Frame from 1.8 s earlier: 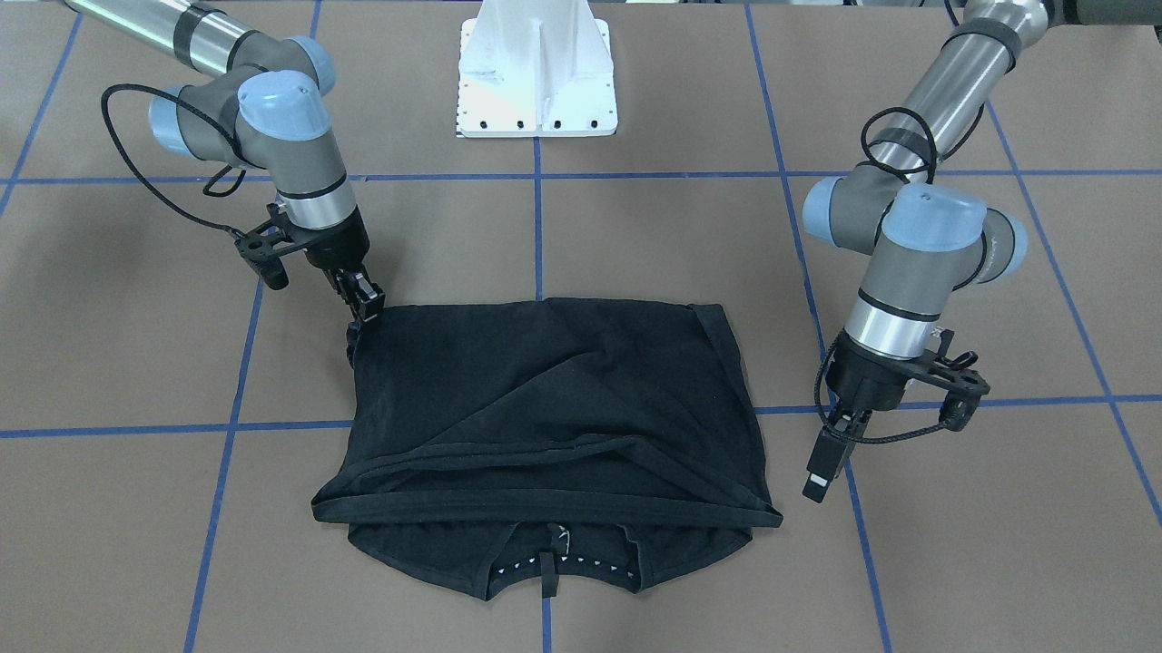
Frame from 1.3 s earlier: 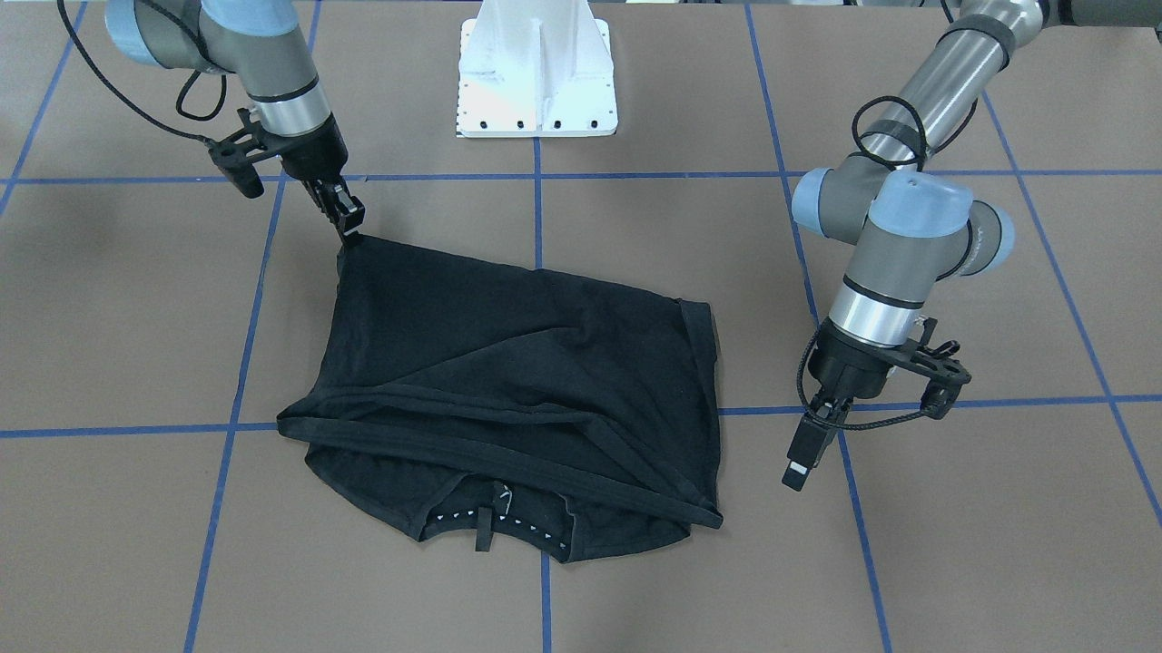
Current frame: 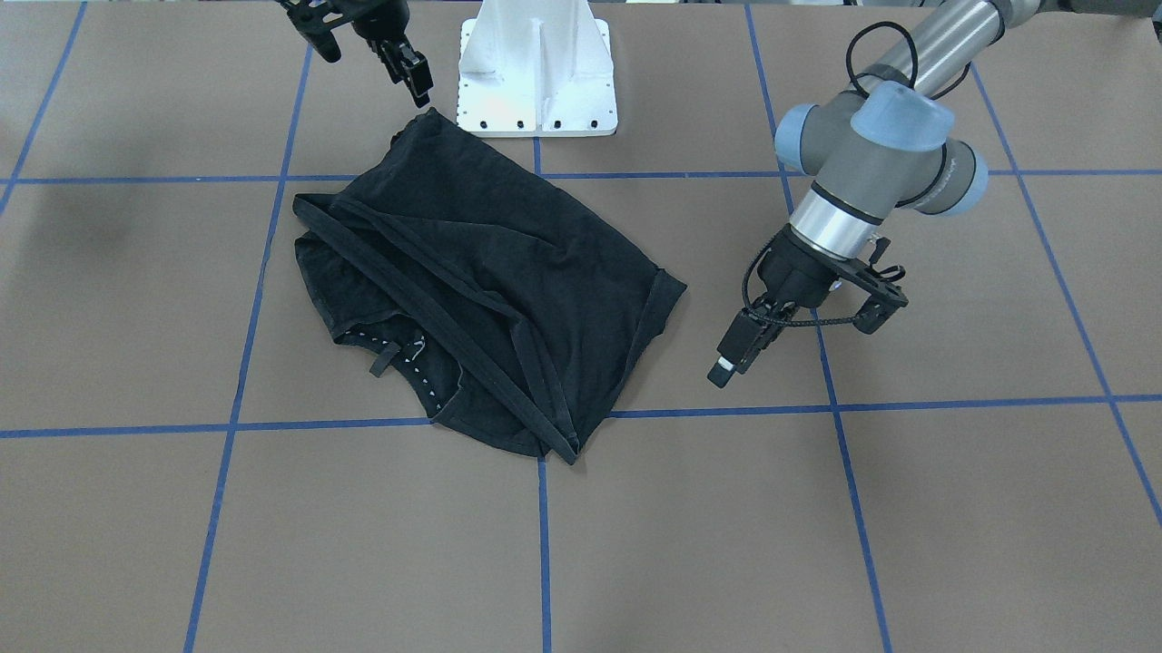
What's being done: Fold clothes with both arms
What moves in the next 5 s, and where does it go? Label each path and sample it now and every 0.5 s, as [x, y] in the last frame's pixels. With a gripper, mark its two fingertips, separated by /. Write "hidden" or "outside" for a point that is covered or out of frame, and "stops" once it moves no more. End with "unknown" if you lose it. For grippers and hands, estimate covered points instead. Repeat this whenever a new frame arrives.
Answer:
black T-shirt: [485, 287] [485, 287] [485, 287] [485, 287] [486, 288] [489, 290] [492, 295] [516, 337] [539, 378] [550, 397] [550, 397]
robot's left gripper: [724, 349]/[703, 361] [694, 283]/[670, 296] [686, 274]/[662, 286] [680, 279]/[656, 292] [682, 285]/[661, 297] [669, 290]/[668, 291] [701, 326]/[700, 327] [711, 440]/[709, 440] [698, 520]/[691, 521] [769, 460]/[725, 461] [798, 401]/[746, 398]
robot's right gripper: [421, 121]/[396, 97] [405, 214]/[368, 184] [389, 257]/[349, 225] [385, 266]/[345, 234] [383, 272]/[343, 238] [383, 272]/[344, 238] [385, 271]/[345, 238] [386, 272]/[347, 239] [404, 274]/[364, 243] [467, 280]/[423, 257] [487, 257]/[444, 240]

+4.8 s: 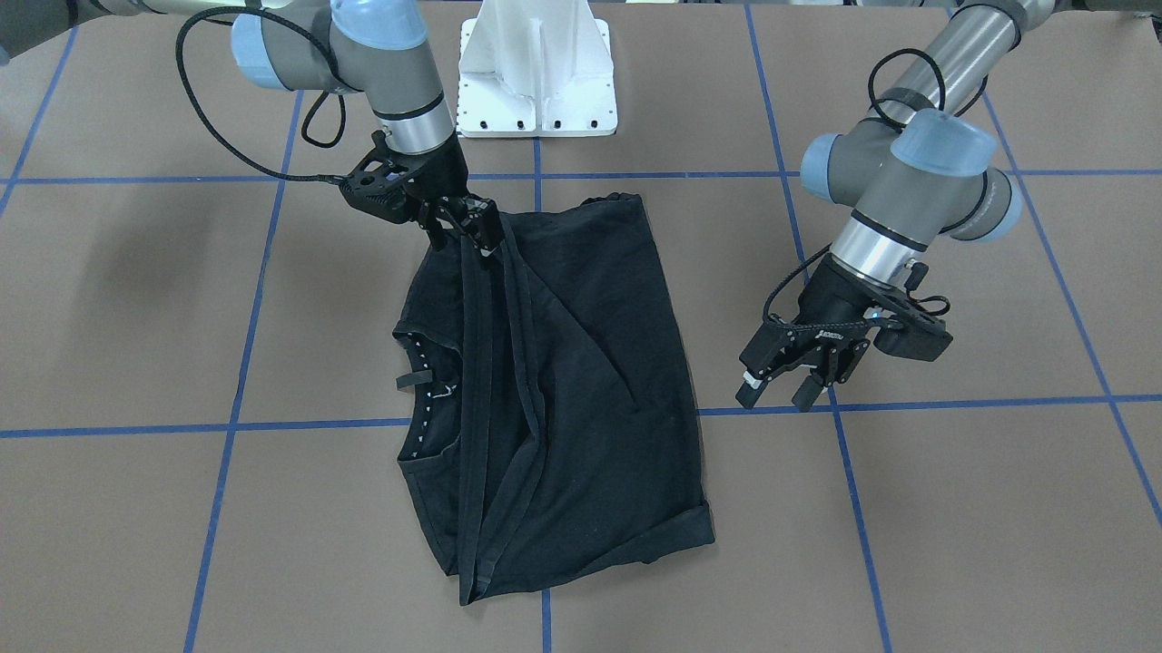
robot's left gripper: [795, 409]/[743, 405] [798, 399]/[746, 397] [798, 399]/[746, 397] [801, 399]/[749, 398] [803, 400]/[751, 398] [803, 399]/[751, 398] [805, 398]/[753, 397] [805, 398]/[754, 397] [804, 397]/[753, 396] [759, 337]/[726, 343] [699, 215]/[676, 223]
robot's right gripper: [487, 266]/[443, 249] [480, 245]/[440, 227] [479, 235]/[441, 215] [479, 235]/[442, 215] [472, 244]/[437, 225] [471, 244]/[438, 226] [471, 245]/[442, 228] [459, 239]/[458, 239] [458, 234]/[457, 234] [444, 222]/[443, 221] [434, 217]/[434, 216]

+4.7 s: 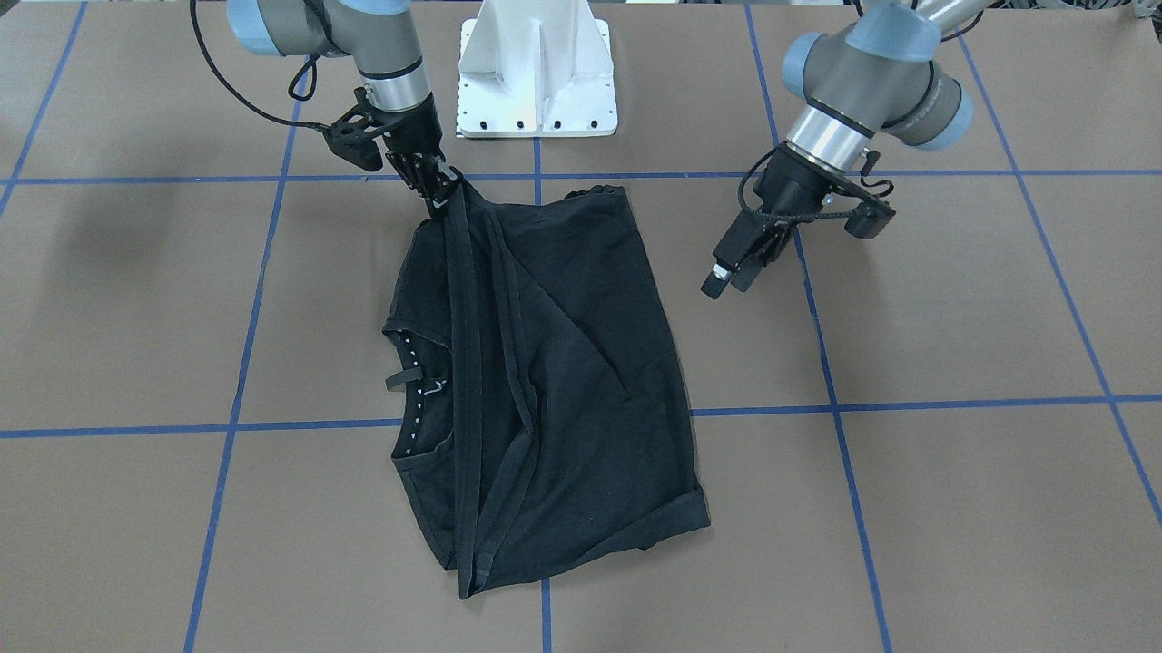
black T-shirt: [541, 388] [540, 387] [540, 386] [539, 385] [539, 385] [539, 377] [539, 361] [530, 327] [520, 296] [524, 337] [523, 360]
robot's left gripper: [736, 294]/[708, 300] [678, 196]/[656, 207] [629, 178]/[605, 192] [620, 180]/[599, 195] [616, 187]/[600, 200] [608, 196]/[606, 198] [612, 167]/[612, 168] [621, 136]/[620, 137] [623, 130]/[622, 130] [641, 218]/[640, 219] [671, 325]/[670, 325]
robot's right gripper: [441, 219]/[441, 219] [434, 216]/[433, 216] [435, 215]/[434, 215] [435, 215]/[434, 215] [435, 215]/[434, 215] [435, 215]/[434, 215] [431, 210]/[430, 210] [425, 149]/[424, 149] [423, 143]/[423, 142] [412, 230]/[412, 229] [407, 338]/[406, 337]

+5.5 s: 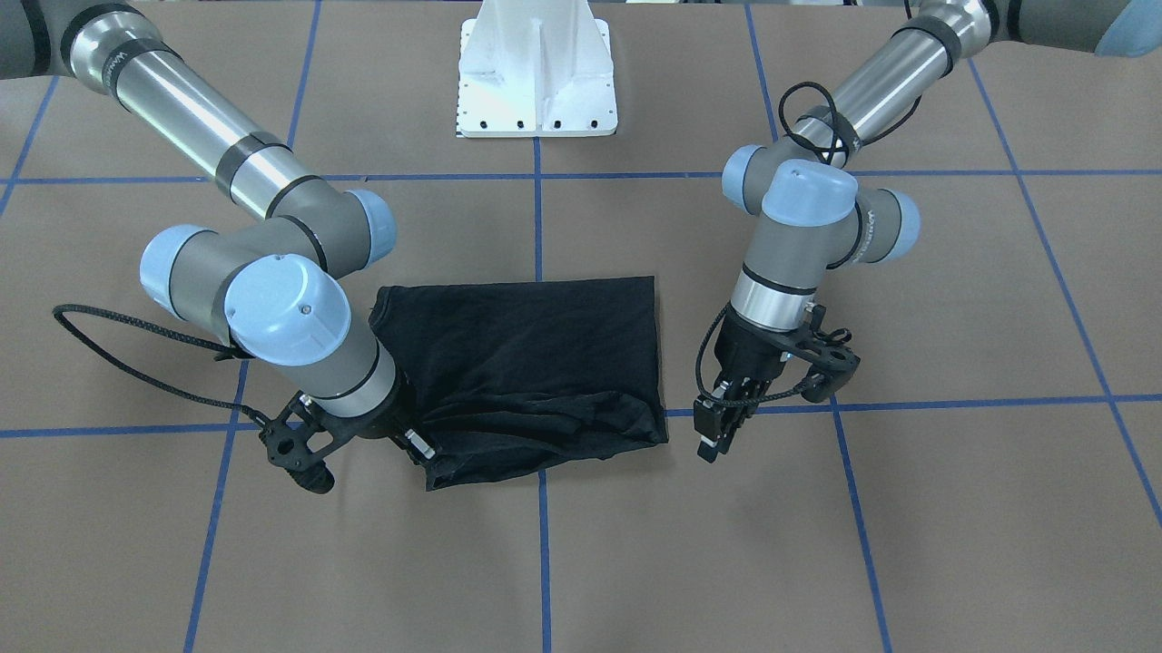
robot's left gripper: [715, 450]/[704, 457] [753, 459]/[713, 484] [821, 421]/[764, 426] [1008, 367]/[931, 348] outside/[1151, 281] outside outside outside outside stops
robot's right gripper: [425, 447]/[419, 441] [434, 502]/[389, 461] [323, 489]/[263, 455] [125, 430]/[44, 422] outside outside outside outside outside stops

